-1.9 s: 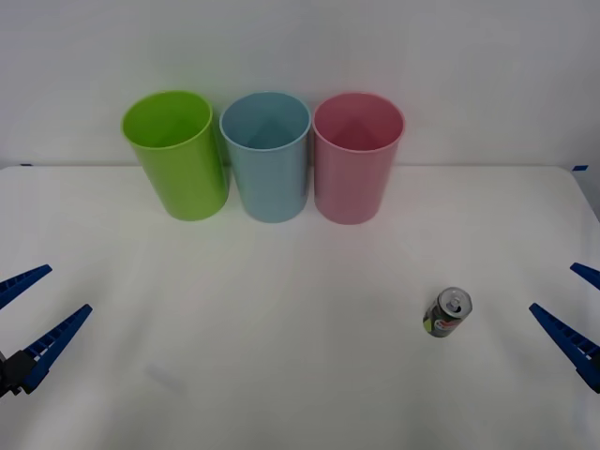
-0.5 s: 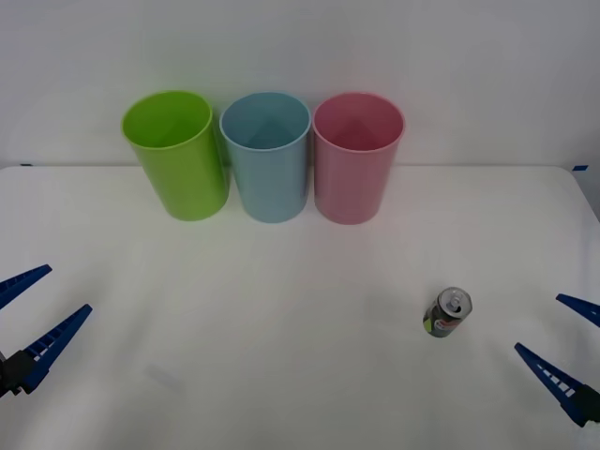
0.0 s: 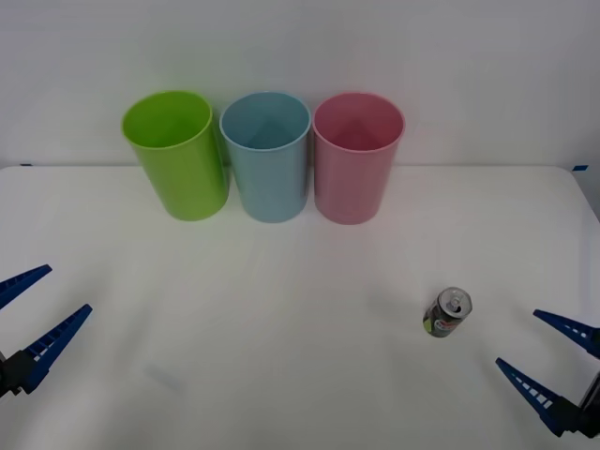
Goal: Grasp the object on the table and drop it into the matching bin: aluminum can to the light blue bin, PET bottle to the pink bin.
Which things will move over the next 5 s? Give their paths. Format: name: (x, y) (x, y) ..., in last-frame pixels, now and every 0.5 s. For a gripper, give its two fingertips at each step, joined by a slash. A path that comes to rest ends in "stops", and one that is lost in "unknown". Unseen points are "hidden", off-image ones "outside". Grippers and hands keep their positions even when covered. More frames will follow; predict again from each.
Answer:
black aluminum soda can: (447, 312) (447, 312) (447, 312) (447, 312) (447, 312) (446, 312) (442, 309) (446, 300) (457, 279) (453, 240) (440, 192)
right gripper: (498, 360)/(535, 312) (472, 356)/(507, 313) (445, 346)/(483, 307) (427, 334)/(465, 297) (412, 324)/(452, 289) (412, 317)/(444, 289) (422, 308)/(441, 293) (426, 299)/(445, 285) (434, 279)/(454, 264) (429, 240)/(449, 226) (416, 192)/(436, 179)

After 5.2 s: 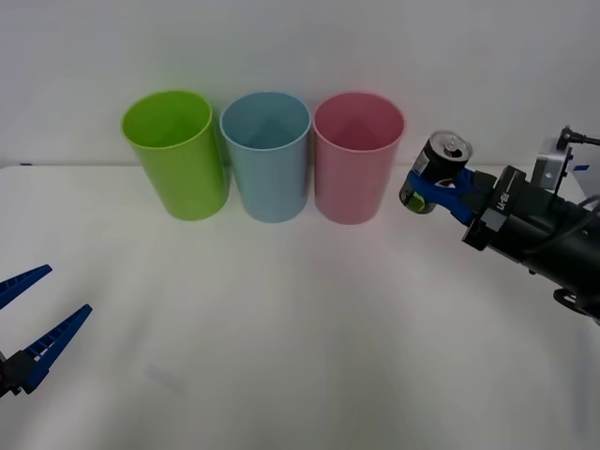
black aluminum soda can: (435, 172) (387, 124) (343, 90) (306, 77) (269, 64) (255, 58) (278, 146) hidden hidden hidden hidden
right gripper: (411, 173)/(431, 160) (364, 124)/(383, 113) (320, 90)/(339, 80) (284, 76)/(303, 67) (249, 63)/(266, 53) (233, 58)/(256, 46) (224, 66)/(275, 41) (253, 93)/(295, 60) (286, 130)/(325, 90) (326, 166)/(365, 121) (378, 201)/(417, 154)

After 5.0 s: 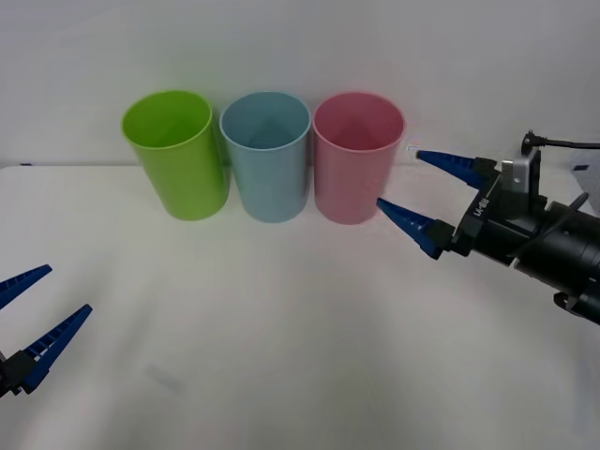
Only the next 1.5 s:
right gripper: (378, 201)/(417, 154) (423, 246)/(465, 193) (452, 285)/(496, 234) (470, 308)/(514, 262)

